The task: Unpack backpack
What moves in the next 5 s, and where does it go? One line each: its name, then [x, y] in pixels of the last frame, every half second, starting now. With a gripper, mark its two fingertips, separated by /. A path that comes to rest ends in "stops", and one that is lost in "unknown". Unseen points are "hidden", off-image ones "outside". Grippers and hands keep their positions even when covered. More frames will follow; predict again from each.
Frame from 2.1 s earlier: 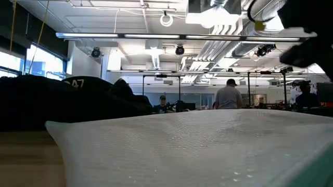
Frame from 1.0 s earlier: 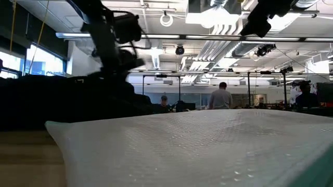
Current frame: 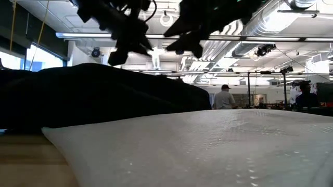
white mesh pouch with teal zipper: [200, 152] [200, 152] [200, 152] [200, 152] [200, 152] [200, 152] [200, 152] [185, 135] [166, 114] [200, 86] [178, 35]
robot's left gripper: [153, 56]/[154, 54] [101, 98]/[101, 98] [89, 83]/[89, 83] [125, 90]/[125, 90] [105, 88]/[105, 88] [106, 47]/[106, 47] outside [163, 114]/[163, 114] [184, 136]/[184, 136] [186, 21]/[186, 21] outside
robot's right gripper: [164, 38]/[166, 50] [193, 108]/[193, 109] [177, 77]/[177, 77] [172, 96]/[172, 96] [181, 93]/[181, 93] [213, 51]/[214, 55] [272, 82]/[276, 100] [266, 107]/[273, 129] [239, 98]/[243, 125] [266, 54]/[266, 54] [199, 15]/[199, 15]

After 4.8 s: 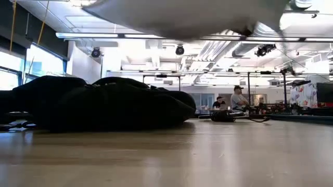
black backpack: [99, 104] [99, 104] [94, 105] [87, 106] [80, 108] stops
white mesh pouch with teal zipper: [187, 10] [164, 73] [144, 77] [118, 79] [93, 81] [89, 82] [89, 81] [89, 81] [89, 81] [89, 82] [87, 81]
robot's left gripper: outside outside outside outside [107, 20]/[107, 20] [104, 24]/[105, 24] [111, 37]/[111, 37] [144, 42]/[145, 41] [158, 58]/[160, 50] [126, 84]/[126, 82] [149, 61]/[149, 59]
robot's right gripper: outside [179, 45]/[179, 45] [147, 47]/[147, 47] [131, 57]/[131, 57] [115, 89]/[115, 89] [121, 64]/[121, 74] [141, 59]/[140, 72] [159, 58]/[158, 70] [183, 74]/[181, 87] [166, 74]/[164, 87] [169, 65]/[167, 78]

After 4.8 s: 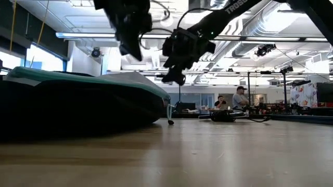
black backpack: [79, 108] [77, 109] [74, 109] [73, 108] [75, 108] [76, 107] [75, 106] [75, 106] [84, 106] [93, 103] [98, 96]
white mesh pouch with teal zipper: [88, 82] [84, 80] [79, 77] [74, 74] [54, 68] [45, 60] [44, 58] [44, 58] [64, 56] [84, 54] [93, 57]
robot's left gripper: [141, 61]/[141, 60] [143, 81]/[143, 74] [123, 78]/[123, 78] [103, 61]/[103, 61] [78, 82]/[78, 82] [72, 110]/[72, 110] [72, 108]/[72, 108] [73, 104]/[73, 104] [74, 104]/[74, 104] [97, 113]/[97, 113] [111, 112]/[112, 112]
robot's right gripper: [164, 68]/[162, 81] [175, 66]/[173, 79] [153, 72]/[158, 81] [138, 94]/[145, 103] [152, 107]/[152, 108] [177, 78]/[177, 78] [154, 57]/[153, 59] [131, 91]/[136, 93] [133, 108]/[133, 109] [143, 68]/[143, 68] [158, 42]/[158, 42]

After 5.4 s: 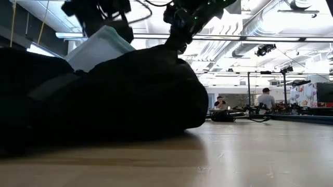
black backpack: [99, 96] [100, 100] [96, 102] [96, 102] [95, 103] [93, 104] [86, 104] [80, 103] stops
white mesh pouch with teal zipper: [100, 63] [118, 71] [122, 81] [121, 81] [118, 85] [113, 88] [107, 93] [101, 96] [101, 96] [99, 97] [96, 99]
robot's left gripper: [121, 80]/[125, 76] [116, 67]/[120, 62] [100, 75]/[106, 75] [134, 74]/[138, 67] [128, 92]/[133, 87] [118, 101]/[125, 98] [105, 105]/[111, 106] [118, 59]/[122, 54] [88, 81]/[91, 75] [92, 85]/[95, 81] [71, 115]/[76, 113]
robot's right gripper: [160, 55]/[160, 55] [163, 56]/[164, 58] [169, 36]/[162, 44] [171, 57]/[162, 62] [170, 94]/[161, 92] [171, 113]/[171, 113] [199, 63]/[199, 63] [165, 44]/[163, 45] [134, 83]/[129, 85] [125, 122]/[122, 121] [141, 79]/[141, 79]

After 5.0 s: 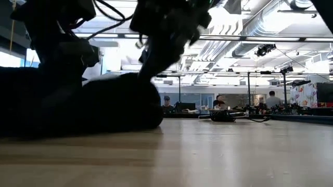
black backpack: [78, 104] [80, 104] [82, 103] [82, 103] [83, 102] [90, 100] [95, 99] [95, 99] [96, 99] [97, 95] [98, 93]
robot's left gripper: [72, 114]/[76, 113] [80, 94]/[81, 85] [109, 52]/[113, 44] [114, 67]/[116, 65] [120, 97]/[121, 97] [126, 111]/[128, 110] [120, 59]/[122, 57] [88, 81]/[92, 80] [82, 97]/[83, 97] [105, 46]/[105, 46] [118, 39]/[118, 39]
robot's right gripper: [139, 85]/[139, 85] [162, 27]/[162, 27] [141, 40]/[142, 42] [131, 72]/[138, 75] [148, 94]/[148, 94] [157, 65]/[157, 65] [160, 66]/[160, 66] [162, 67]/[162, 67] [166, 70]/[166, 70] [175, 82]/[175, 82] [175, 44]/[177, 47]

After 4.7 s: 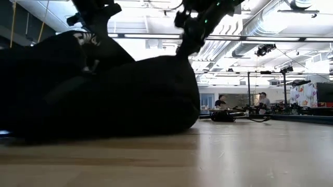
black backpack: [96, 91] [100, 96] [94, 98] stops
bundled black cable: [229, 116] [229, 116] [229, 116] [229, 116] [229, 116] [227, 116] [211, 116] [208, 116] [209, 107] [187, 97] [151, 88]
robot's left gripper: [109, 45]/[109, 45] [113, 51]/[113, 51] [83, 53]/[85, 53] outside [207, 64]/[209, 62] [211, 112]/[213, 111] [211, 118]/[212, 117] [198, 109]/[198, 109] [206, 120]/[206, 120] [193, 46]/[193, 46] outside
robot's right gripper: [175, 62]/[175, 62] [174, 59]/[177, 62] [205, 70]/[208, 75] [226, 89]/[231, 94] [229, 108]/[235, 115] [231, 113]/[238, 122] [219, 113]/[226, 124] [212, 112]/[221, 122] [206, 113]/[211, 121] [211, 77]/[211, 78] [157, 43]/[157, 44]

